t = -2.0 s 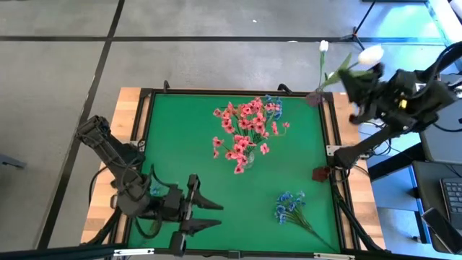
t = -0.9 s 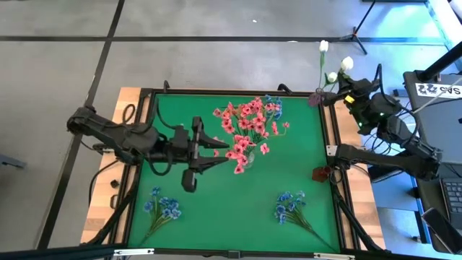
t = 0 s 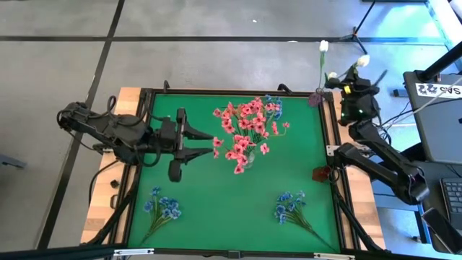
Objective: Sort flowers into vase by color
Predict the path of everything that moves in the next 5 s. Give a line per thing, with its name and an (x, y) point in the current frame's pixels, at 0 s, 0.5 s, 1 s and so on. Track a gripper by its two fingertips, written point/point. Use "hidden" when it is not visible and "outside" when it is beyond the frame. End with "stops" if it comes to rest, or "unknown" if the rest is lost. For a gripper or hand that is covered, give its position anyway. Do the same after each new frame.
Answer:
white tulip: (349, 74) (349, 76) (339, 81) (335, 87) stops
white tulip: (322, 64) (322, 64) (327, 64) (337, 66) stops
robot's left gripper: (213, 139)/(213, 149) (212, 130)/(212, 141) (212, 130)/(212, 141) (212, 131)/(212, 142) (203, 135)/(202, 146) (197, 135)/(195, 145) (194, 147)/(192, 155) (195, 138)/(194, 146) (187, 143)/(190, 147) (184, 139)/(187, 141) (189, 131)/(190, 132)
robot's right gripper: (353, 66)/(353, 66) (353, 69)/(353, 69) (343, 76)/(343, 76) (337, 75)/(345, 78) (334, 76)/(343, 79) (327, 89)/(337, 91) (327, 96)/(336, 97) (318, 114)/(325, 115) (313, 127)/(316, 125) (311, 119)/(314, 118) (304, 108)/(307, 108)

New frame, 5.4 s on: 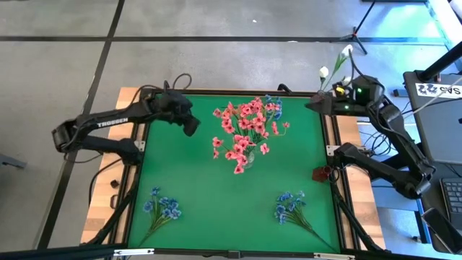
blue flower bunch: (261, 109) (261, 109) (261, 109) (261, 109) (257, 106) (239, 114) (221, 127) (220, 128) (220, 128) (216, 126) (206, 119)
robot's left gripper: (199, 121)/(200, 122) (213, 112)/(214, 117) (221, 103)/(223, 107) (224, 107)/(225, 111) (223, 118)/(223, 118) (203, 133)/(203, 133) (180, 152)/(180, 152) (204, 139)/(206, 142) (211, 132)/(214, 137) (213, 139)/(213, 139) (196, 126)/(197, 127)
robot's right gripper: (305, 105)/(308, 107) (312, 100)/(316, 101) (312, 99)/(316, 101) (312, 99)/(316, 101) (313, 99)/(316, 101) (313, 93)/(316, 95) (307, 86)/(309, 86) (307, 87)/(309, 87) (306, 91)/(308, 91) (311, 80)/(312, 77) (318, 71)/(317, 67)

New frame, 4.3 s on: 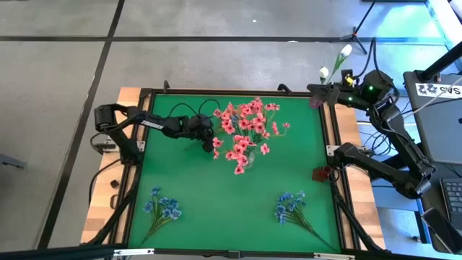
blue flower bunch: (220, 128) (209, 122) (204, 111) (199, 97) (195, 84) (218, 77) (241, 71) (255, 72) (255, 74) (255, 74) (261, 78)
robot's left gripper: (212, 135)/(214, 137) (206, 133)/(206, 133) (185, 111)/(185, 111) (176, 96)/(176, 97) (193, 109)/(193, 110) (227, 107)/(227, 107) (233, 93)/(233, 94) (243, 101)/(244, 101) (244, 103)/(244, 103) (240, 103)/(240, 104) (246, 102)/(246, 103)
robot's right gripper: (308, 87)/(309, 86) (316, 73)/(316, 69) (316, 67)/(317, 63) (311, 62)/(309, 55) (294, 77)/(291, 67) (271, 102)/(265, 85) (255, 101)/(248, 86) (247, 94)/(244, 86) (244, 91)/(243, 87) (247, 96)/(244, 86) (244, 102)/(239, 93)

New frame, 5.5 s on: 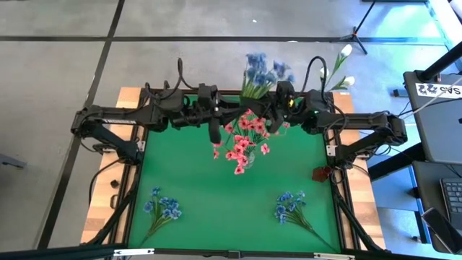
blue flower bunch: (263, 79) (316, 71) (327, 109) (335, 141) (335, 142) (331, 143) (331, 148) (337, 151) (334, 150) (331, 149) (330, 149)
robot's left gripper: (245, 105)/(246, 109) (199, 102)/(196, 112) (153, 88)/(146, 99) (162, 107)/(156, 119) (173, 107)/(168, 118) (178, 101)/(174, 112) (178, 100)/(175, 111) (178, 93)/(176, 103) (186, 94)/(184, 102) (187, 91)/(185, 98) (185, 90)/(184, 96)
robot's right gripper: (241, 98)/(241, 98) (290, 86)/(289, 85) (329, 127)/(328, 127) (326, 161)/(326, 161) (321, 152)/(321, 151) (320, 153)/(320, 152) (322, 161)/(321, 159) (331, 167)/(328, 159) (343, 166)/(340, 155) (352, 141)/(349, 128) (316, 150)/(310, 139)

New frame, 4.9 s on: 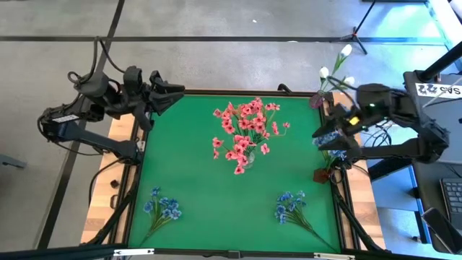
blue flower bunch: (296, 214) (296, 214) (296, 214) (296, 214) (297, 212) (299, 211) (294, 206) (309, 167) (329, 155) (338, 163) (346, 171)
robot's left gripper: (185, 88)/(184, 94) (186, 94)/(186, 100) (185, 98)/(185, 104) (186, 105)/(186, 111) (186, 105)/(186, 111) (186, 105)/(186, 111) (186, 102)/(186, 108) (188, 106)/(186, 113) (205, 126)/(203, 134) (215, 116)/(214, 124) (213, 111)/(213, 119)
robot's right gripper: (319, 150)/(313, 138) (304, 163)/(297, 151) (301, 217)/(297, 204) (310, 231)/(318, 221) (294, 229)/(303, 219) (296, 223)/(304, 214) (290, 215)/(290, 215) (302, 170)/(302, 169) (325, 161)/(325, 161) (335, 174)/(335, 174) (340, 176)/(340, 176)

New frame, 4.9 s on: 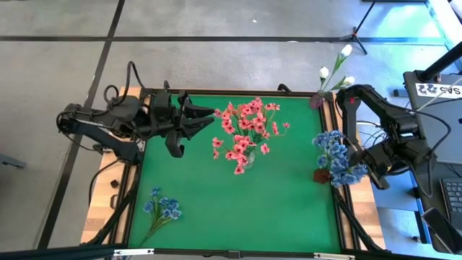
blue flower bunch: (344, 170) (348, 173) (343, 174) (341, 175) (340, 175) (338, 176) (334, 176) stops
robot's left gripper: (214, 112)/(213, 119) (213, 107)/(212, 115) (214, 110)/(213, 117) (217, 111)/(216, 118) (217, 109)/(217, 116) (216, 111)/(216, 118) (216, 114)/(216, 122) (219, 119)/(219, 127) (219, 119)/(219, 127) (219, 119)/(219, 127) (211, 124)/(211, 132)
robot's right gripper: (339, 175)/(339, 175) (345, 177)/(345, 177) (338, 176)/(338, 176) (338, 177)/(338, 177) (339, 178)/(339, 178) (342, 181)/(340, 179) (347, 181)/(340, 175) (352, 175)/(344, 168) (351, 171)/(350, 170) (348, 143)/(348, 143) (353, 145)/(353, 145)

